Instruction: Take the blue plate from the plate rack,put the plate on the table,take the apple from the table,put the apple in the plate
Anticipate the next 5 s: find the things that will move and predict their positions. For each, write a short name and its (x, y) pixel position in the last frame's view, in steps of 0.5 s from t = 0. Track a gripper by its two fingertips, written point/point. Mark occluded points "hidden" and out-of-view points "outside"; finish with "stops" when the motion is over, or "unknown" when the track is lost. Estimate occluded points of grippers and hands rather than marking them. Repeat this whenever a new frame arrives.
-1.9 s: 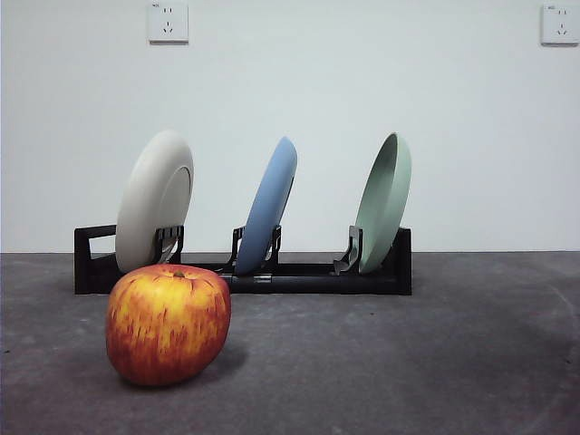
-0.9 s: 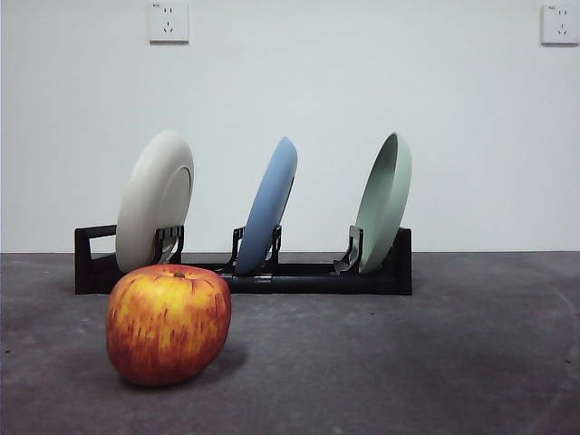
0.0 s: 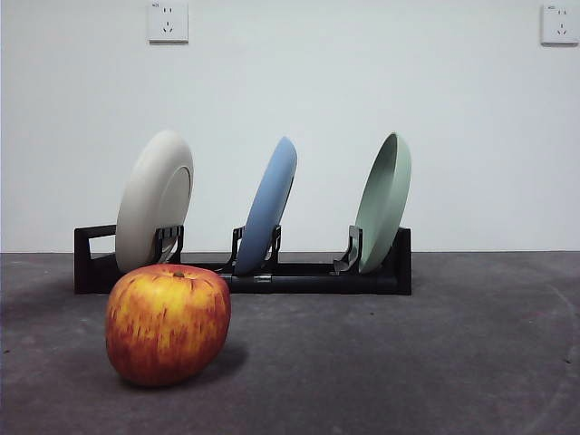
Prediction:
blue plate: (266, 206) (266, 206) (266, 206) (266, 206) (267, 204) (270, 198) (274, 156) (312, 101) (394, 50) (414, 177) (451, 247)
black gripper: outside (175, 24)/(177, 21) (263, 88)/(267, 84) (268, 138)/(288, 125) (280, 144)/(299, 138) (290, 138)/(301, 135) (301, 93)/(307, 91) (351, 28)/(358, 27) outside (478, 193)/(485, 198) (510, 245)/(518, 251)

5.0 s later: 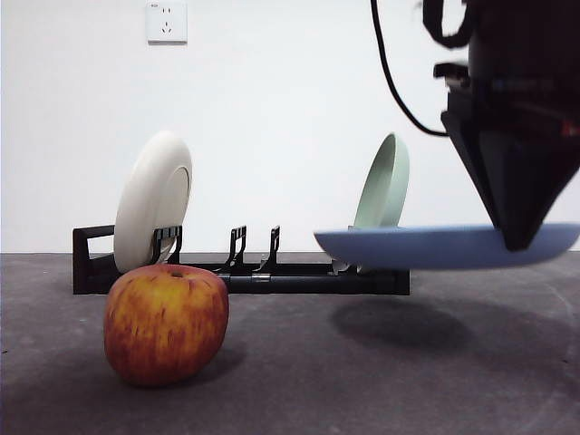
blue plate: (449, 247) (473, 254) (438, 317) (453, 320) (462, 322) (456, 323) stops
black gripper: (509, 245)/(517, 250) (529, 258)/(538, 265) (488, 335)/(497, 347) (504, 345)/(516, 357) (508, 351)/(523, 366) (465, 339)/(492, 376) (479, 220)/(546, 249) outside outside outside (161, 70)/(243, 118)

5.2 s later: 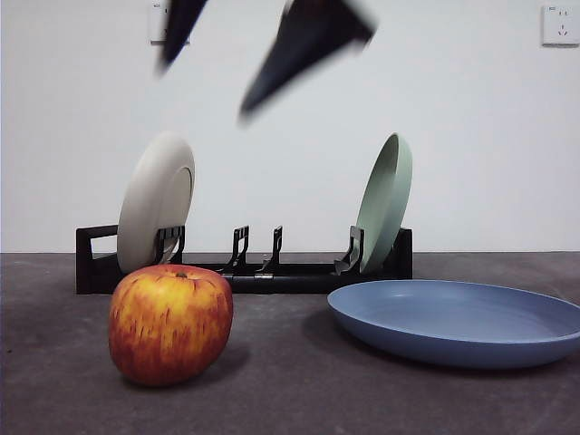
red and yellow apple: (168, 324) (168, 324) (211, 289) (348, 234) (448, 254) (453, 278) (463, 290) stops
black gripper: (161, 70)/(243, 118) (109, 289)/(240, 294) (137, 294)/(259, 288) (299, 244)/(386, 232) (402, 261)/(485, 254) (404, 280)/(490, 276) (416, 246)/(511, 249) (461, 105)/(556, 126) outside outside outside

